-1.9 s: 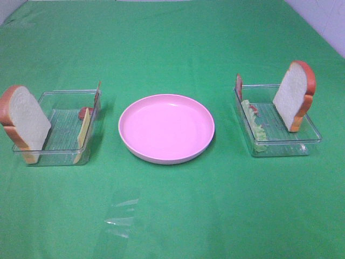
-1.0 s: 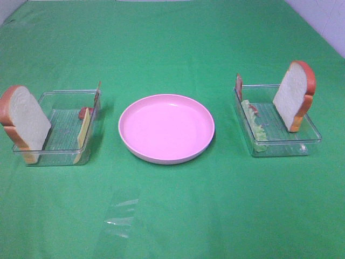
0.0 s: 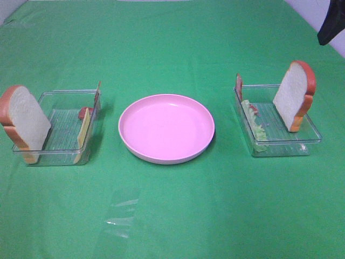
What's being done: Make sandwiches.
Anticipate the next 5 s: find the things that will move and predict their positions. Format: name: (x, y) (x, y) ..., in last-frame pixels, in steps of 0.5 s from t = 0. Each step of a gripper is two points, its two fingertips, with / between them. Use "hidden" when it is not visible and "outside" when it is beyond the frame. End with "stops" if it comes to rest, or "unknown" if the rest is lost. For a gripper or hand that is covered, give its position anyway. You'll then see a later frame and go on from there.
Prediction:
white bread slice: (294, 96) (294, 96) (294, 96) (295, 96) (295, 96) (295, 95) (299, 78) (305, 62) (271, 33) (204, 41) (168, 75)
right gripper: (321, 45)/(344, 47) (304, 56)/(338, 58) (287, 67)/(331, 69) (289, 75)/(325, 76) (290, 83)/(320, 83) (291, 89)/(315, 88) (297, 72)/(319, 71) (304, 56)/(324, 56) (274, 19)/(289, 28) (207, 29)/(219, 41) (169, 67)/(181, 79)

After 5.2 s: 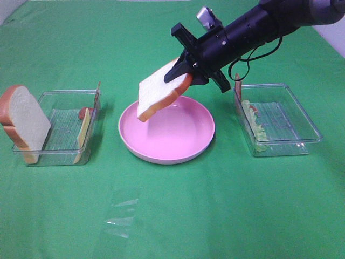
white bread slice: (164, 89) (165, 103) (166, 117) (172, 121) (175, 127) stops
pale green lettuce leaf: (254, 125) (254, 125) (254, 125) (254, 125) (254, 125) (254, 125) (254, 125) (255, 125) (256, 125) (260, 92) (197, 63)
right gripper: (165, 81)/(177, 93) (164, 94)/(176, 105) (164, 105)/(179, 117) (167, 101)/(199, 117) (187, 92)/(219, 103) (230, 100)/(267, 100) (232, 117)/(268, 114) (247, 121)/(268, 118) (253, 121)/(259, 118) (261, 88)/(265, 86) (199, 57)/(203, 58)

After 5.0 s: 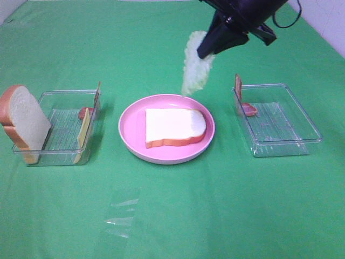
pale green lettuce leaf: (197, 63) (125, 108) (138, 122) (157, 123) (163, 121) (166, 123) stops
right gripper: (199, 57)/(203, 58) (127, 98)/(131, 100) (148, 119)/(151, 120) (167, 120)/(171, 119) (168, 117)/(183, 116) (178, 106)/(205, 105) (197, 88)/(232, 89) (216, 70)/(259, 72) (217, 81)/(257, 84) (221, 89)/(252, 91) (231, 91)/(245, 91)

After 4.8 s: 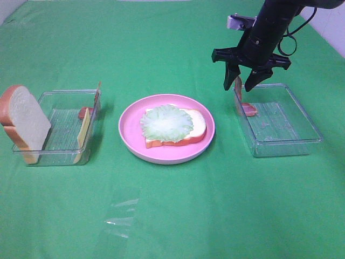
bacon strip: (242, 99) (243, 99) (244, 100) (228, 72) (154, 61) (124, 98) (137, 115) (155, 113) (165, 117) (169, 119) (169, 120)
right gripper: (226, 90)/(247, 91) (237, 91)/(241, 91) (241, 93)/(245, 93) (229, 57)/(233, 58) (153, 47)/(156, 49) (126, 86)/(129, 88) (149, 106)/(152, 106) (169, 103)/(172, 103) (173, 106)/(185, 104) (166, 100)/(201, 95) (212, 71)/(255, 69)

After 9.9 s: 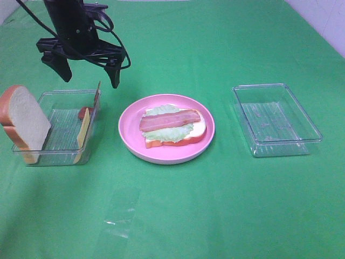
bacon strip: (93, 104) (93, 104) (93, 104) (93, 104) (93, 99) (102, 58) (141, 39) (195, 77) (200, 118) (181, 120) (171, 123)
left gripper: (68, 81)/(115, 88) (72, 86)/(111, 92) (76, 91)/(107, 96) (81, 95)/(102, 99) (92, 92)/(96, 91) (98, 46)/(101, 45) (133, 25)/(137, 22) (188, 65)/(193, 61) (192, 110)/(196, 107) (165, 109)/(168, 108) (150, 106)/(159, 108)

